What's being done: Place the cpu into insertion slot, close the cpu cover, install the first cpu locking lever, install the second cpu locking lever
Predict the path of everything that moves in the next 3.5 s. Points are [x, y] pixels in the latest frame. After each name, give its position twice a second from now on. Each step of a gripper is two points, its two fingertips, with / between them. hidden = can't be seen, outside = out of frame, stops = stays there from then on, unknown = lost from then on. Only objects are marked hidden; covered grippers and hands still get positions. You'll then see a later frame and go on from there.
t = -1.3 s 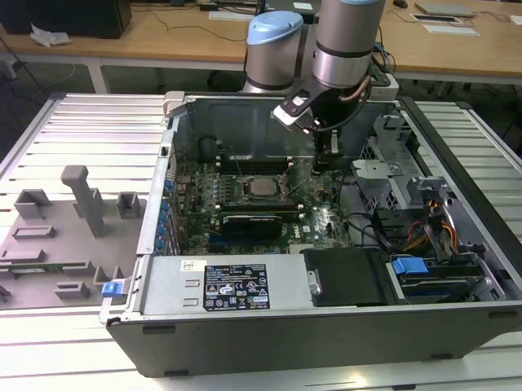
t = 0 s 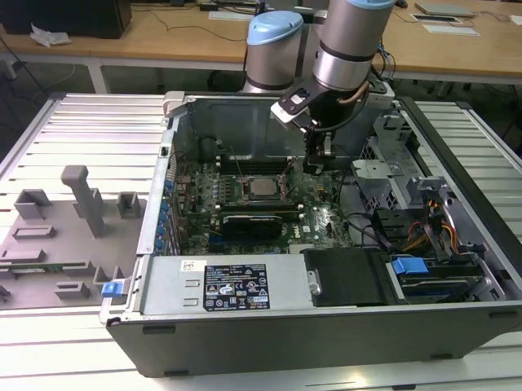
metal cpu socket cover: [291, 175] [280, 178] [265, 188] stops
gripper: [308, 172]/[308, 172] [296, 172]/[296, 172] [287, 172]/[287, 172] [284, 173]/[284, 172] [278, 174]/[278, 174] [270, 178]/[270, 178] stops

